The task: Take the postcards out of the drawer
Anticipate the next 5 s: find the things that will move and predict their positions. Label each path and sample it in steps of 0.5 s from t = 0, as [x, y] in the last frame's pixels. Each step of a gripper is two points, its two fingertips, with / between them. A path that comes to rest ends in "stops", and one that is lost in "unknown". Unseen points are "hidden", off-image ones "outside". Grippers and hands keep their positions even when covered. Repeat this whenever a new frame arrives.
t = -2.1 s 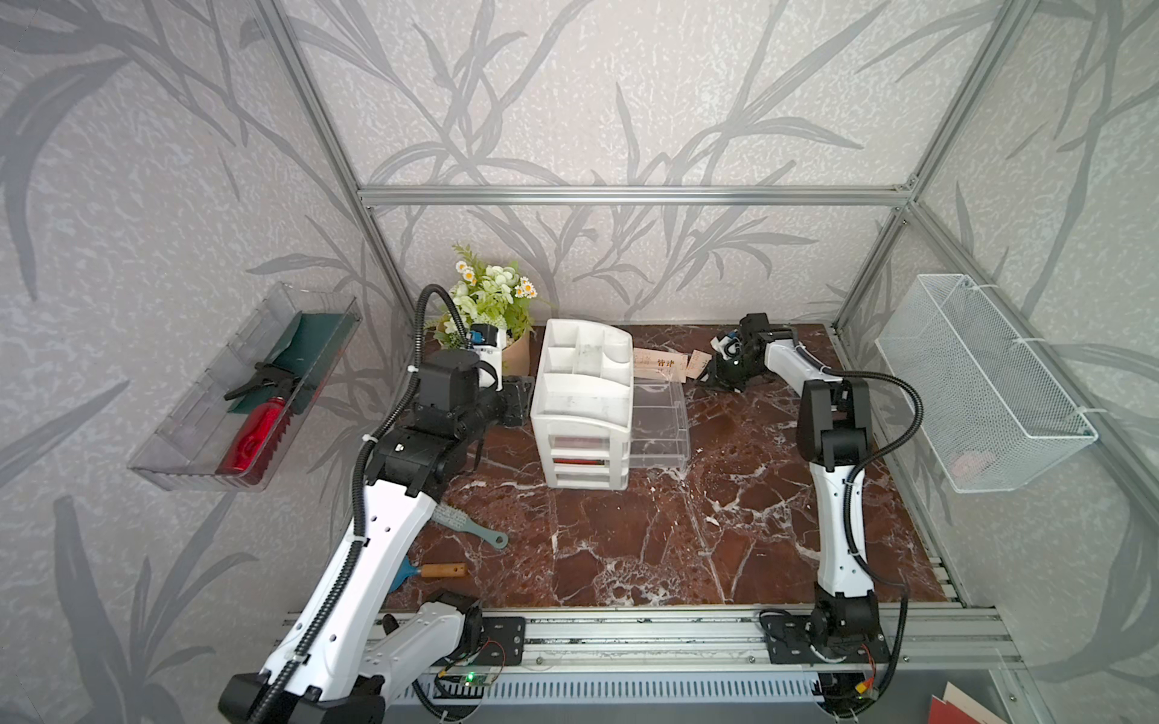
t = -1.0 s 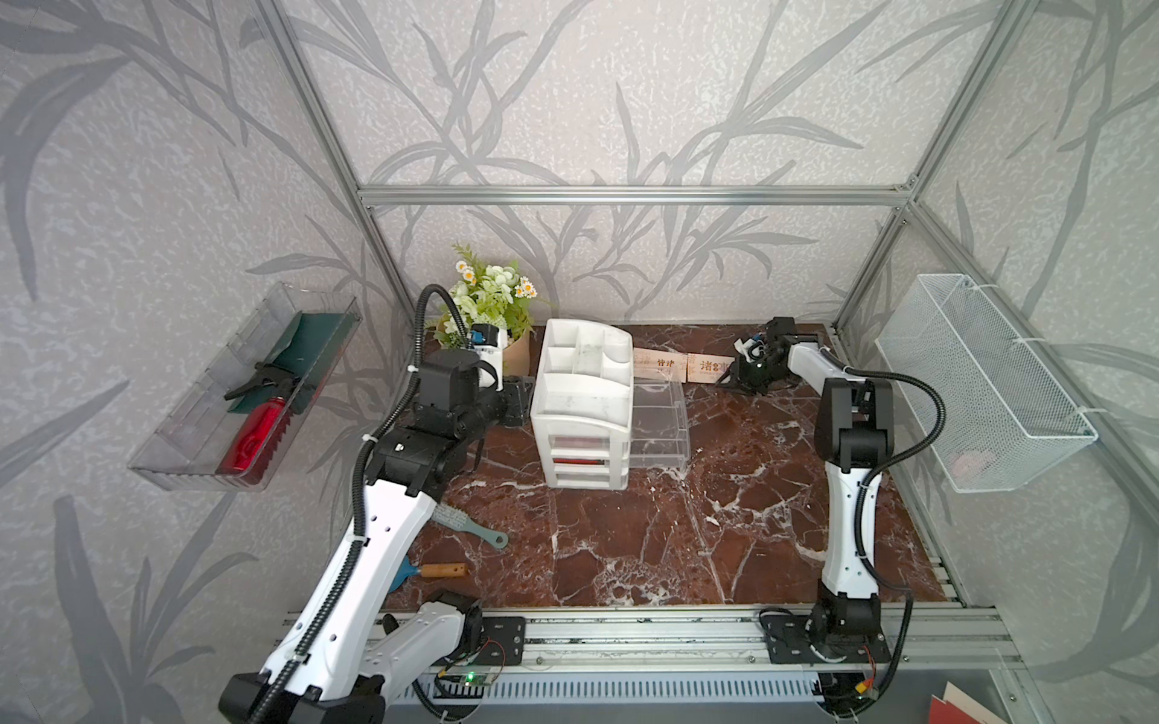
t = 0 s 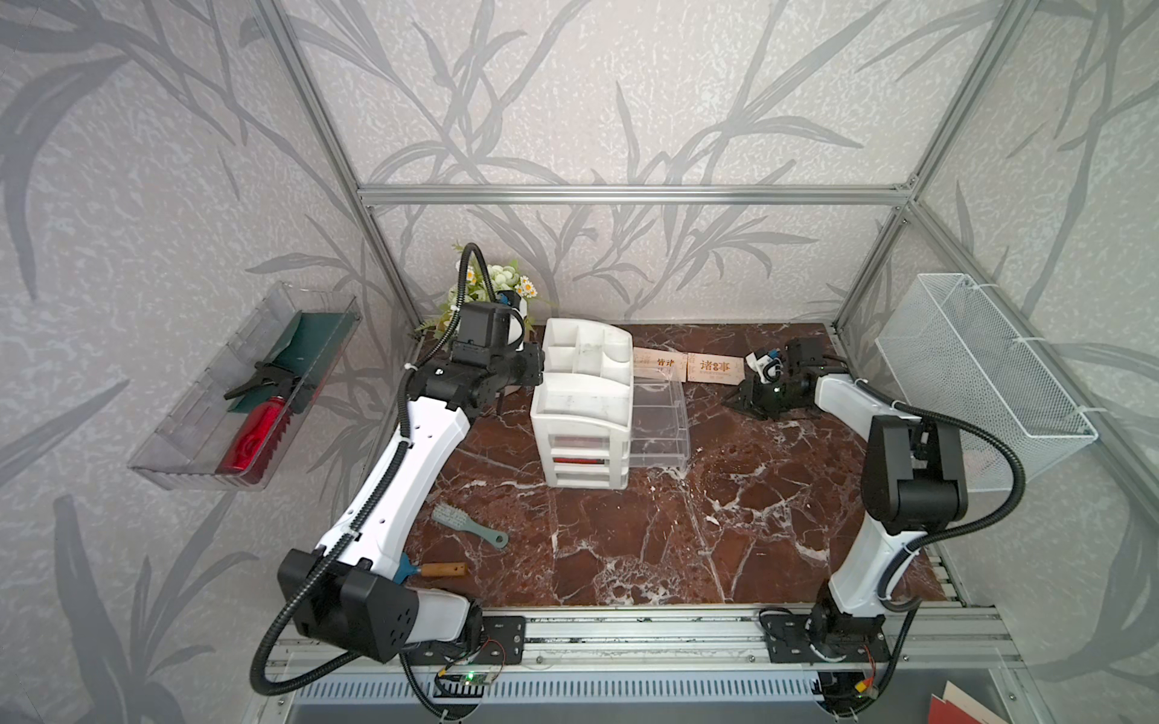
clear plastic drawer: [654, 424] [654, 424] [651, 424] [642, 424] [622, 424] [597, 422] hidden hidden hidden hidden hidden
robot's right gripper: [721, 403]/[728, 408] [705, 409]/[712, 414] [689, 412]/[697, 416] [677, 415]/[685, 419] [655, 420]/[663, 422] [631, 420]/[639, 422] [626, 419]/[634, 422] [629, 423]/[637, 428] [624, 427]/[632, 433] stops

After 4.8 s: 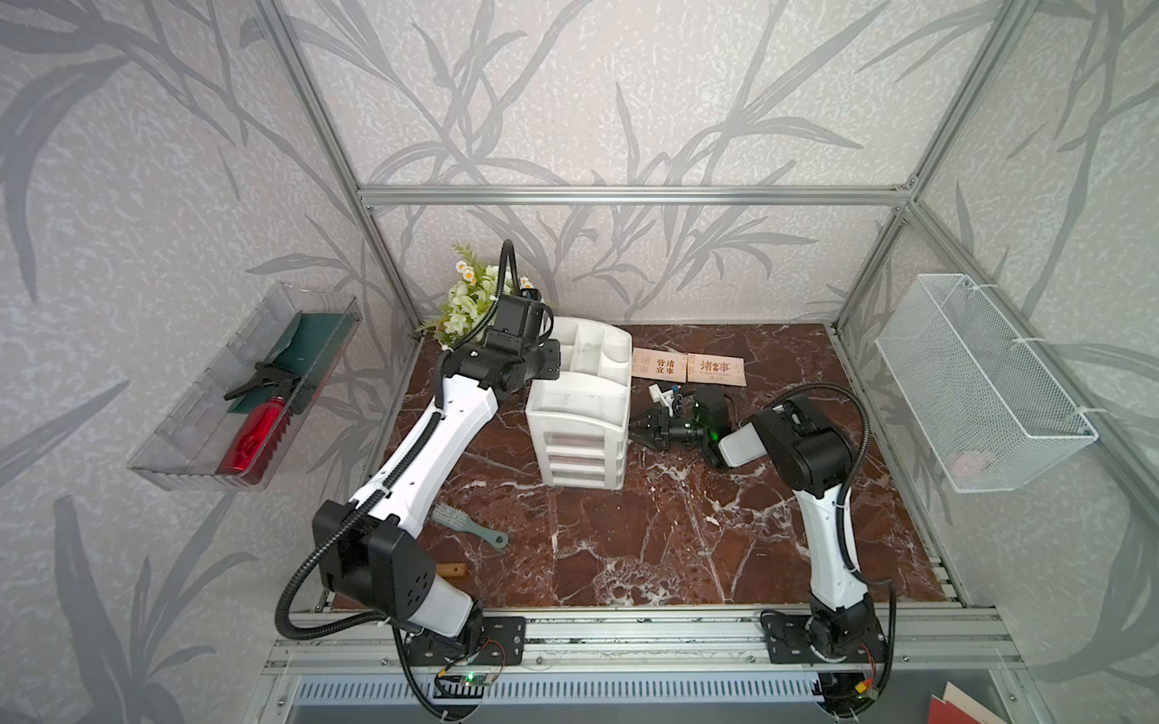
clear plastic drawer: hidden hidden hidden hidden [599, 429] [605, 429] [615, 429] [627, 429] stops
robot's right gripper: [621, 426]/[624, 434] [621, 425]/[622, 433] [621, 425]/[622, 433] [625, 423]/[626, 432] [628, 419]/[629, 428] [634, 417]/[635, 427] [648, 416]/[648, 426] [667, 416]/[667, 425] [677, 414]/[676, 423] [680, 402]/[684, 408] [671, 424]/[683, 427]

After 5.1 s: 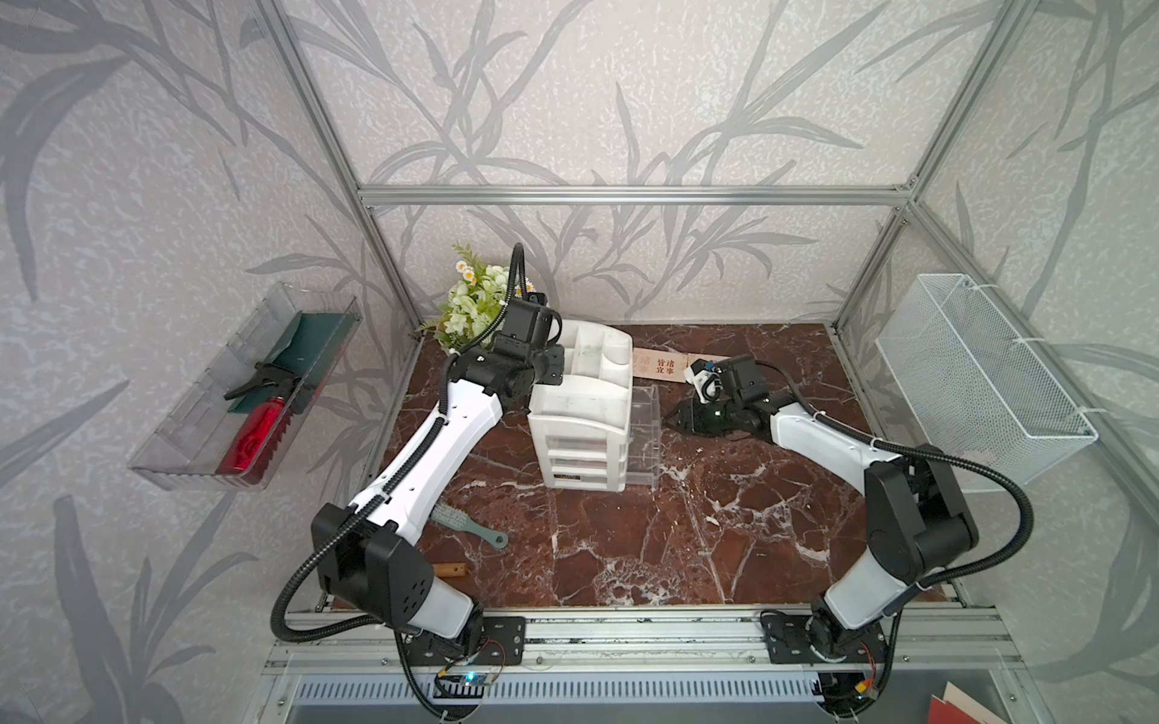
clear plastic drawer: [625, 433] [623, 433] [621, 433] [621, 433] [625, 433] [644, 435] stops
robot's right gripper: [664, 422]/[676, 424] [657, 430]/[670, 431] [652, 427]/[661, 428] [652, 432]/[657, 432] [658, 433]/[661, 433] [677, 433]/[680, 433] [685, 438]/[688, 439] [683, 432]/[693, 434] [661, 426]/[673, 426] [643, 439]/[657, 440] [639, 439]/[654, 440]

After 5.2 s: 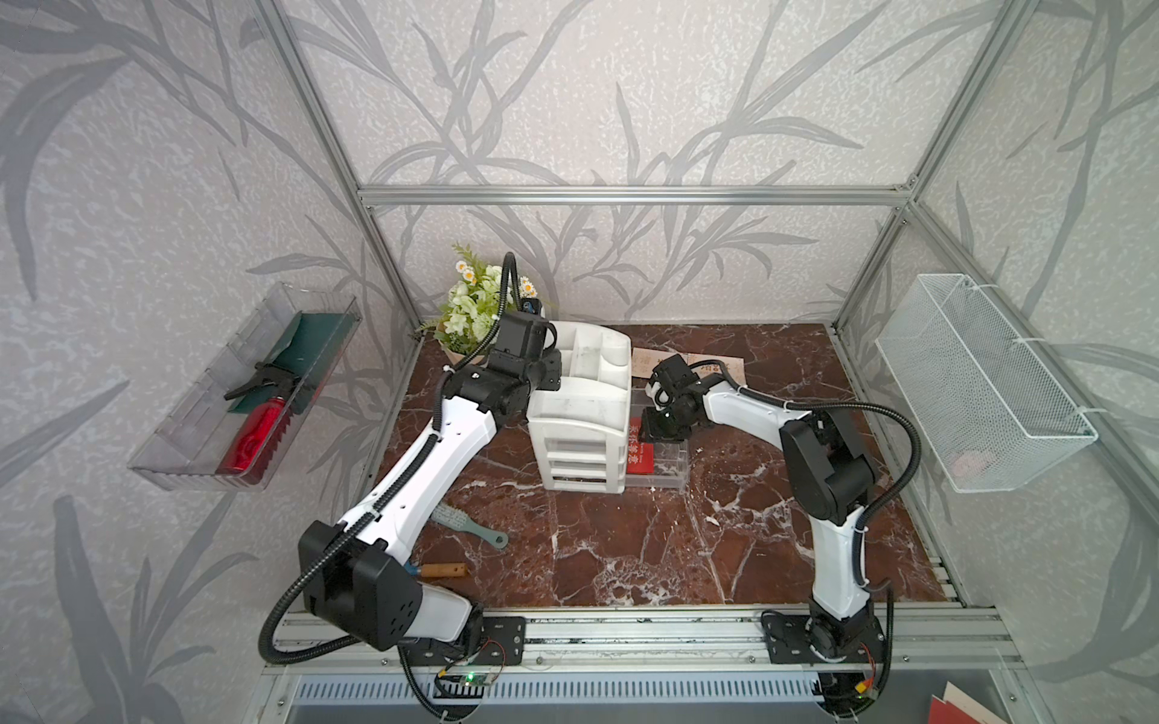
red postcard: [636, 445] [634, 445] [632, 442] [630, 439] [630, 438] [635, 438] [654, 413] [678, 383] [674, 408] [659, 440] [652, 454]
robot's left gripper: [539, 359]/[543, 359] [540, 359]/[543, 360] [539, 360]/[543, 360] [540, 360]/[543, 360] [540, 360]/[544, 360] [535, 363]/[545, 364] [532, 350]/[546, 352] [528, 347]/[545, 350] [561, 379]/[576, 387] [595, 406]/[606, 419] [619, 425]/[628, 439]
robot's right gripper: [639, 439]/[653, 440] [635, 441]/[649, 442] [635, 439]/[647, 440] [629, 435]/[639, 436] [631, 436]/[634, 437] [638, 435]/[639, 435] [652, 407]/[653, 407] [685, 370]/[686, 369] [682, 405]/[683, 405] [667, 436]/[668, 435] [654, 450]/[654, 449]

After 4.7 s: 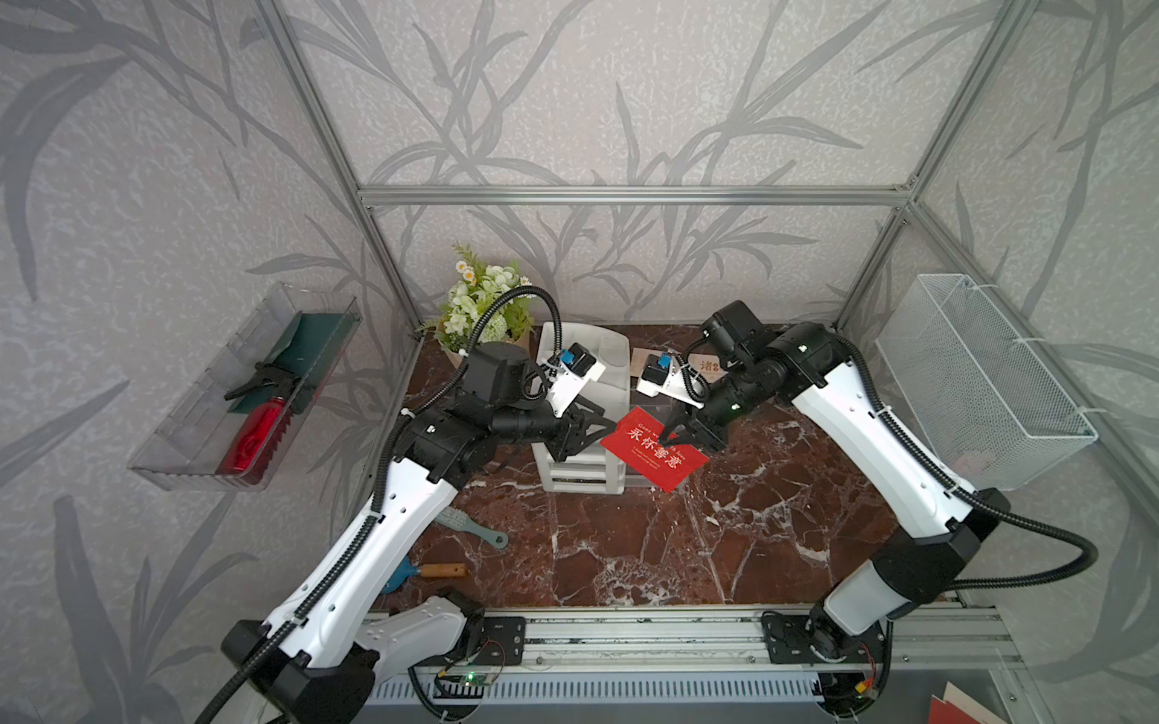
red postcard: [654, 449] [650, 458] [644, 450] [642, 414] [642, 379] [647, 371] [649, 366] [652, 370] [653, 372] [673, 371] [715, 373]
robot's left gripper: [606, 414]/[616, 427] [625, 430]/[631, 441] [629, 435]/[630, 436] [628, 403]/[629, 404] [624, 370]/[625, 371] [628, 364]/[629, 364] [629, 359]/[630, 359] [628, 363]/[629, 363] [621, 361]/[626, 363] [605, 360]/[620, 367] [586, 360]/[602, 366]
robot's right gripper: [660, 444]/[660, 443] [653, 451]/[654, 450] [652, 449]/[652, 441] [681, 386]/[689, 379] [687, 361]/[691, 363] [675, 361]/[677, 363] [673, 360]/[673, 361] [670, 359]/[670, 360] [668, 363]/[668, 363] [689, 360]/[689, 360] [728, 364]/[728, 364]

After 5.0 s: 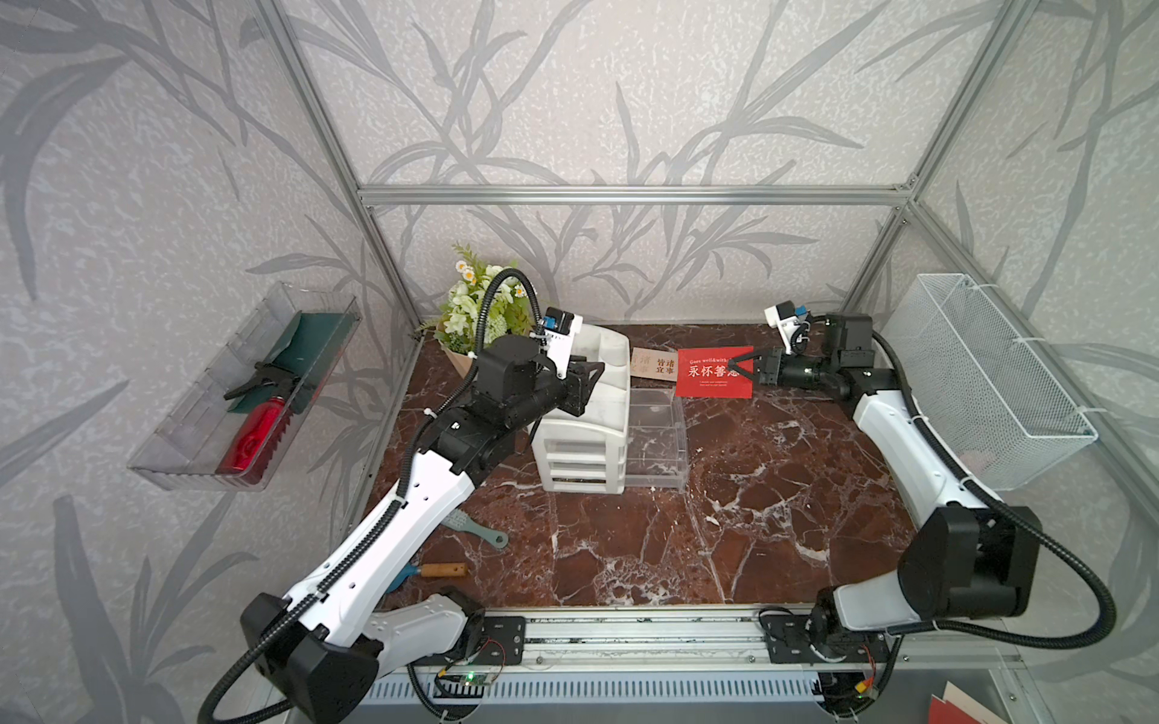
red postcard: [715, 373] [726, 396] [721, 404] stops
robot's left gripper: [586, 360]/[602, 366] [573, 367]/[589, 373] [568, 369]/[584, 375] [567, 373]/[583, 378] [566, 373]/[582, 379] [565, 373]/[581, 378] [563, 374]/[580, 379] [561, 374]/[578, 379] [550, 367]/[567, 371] [526, 359]/[544, 362] [529, 366]/[545, 369]
robot's right gripper: [728, 364]/[728, 364] [736, 387]/[736, 387] [731, 393]/[732, 393] [731, 396]/[734, 398] [735, 398]/[741, 401] [736, 398]/[744, 402] [737, 397]/[748, 403] [739, 393]/[751, 398] [741, 390]/[753, 395] [725, 390]/[737, 394] [714, 413]/[723, 417]

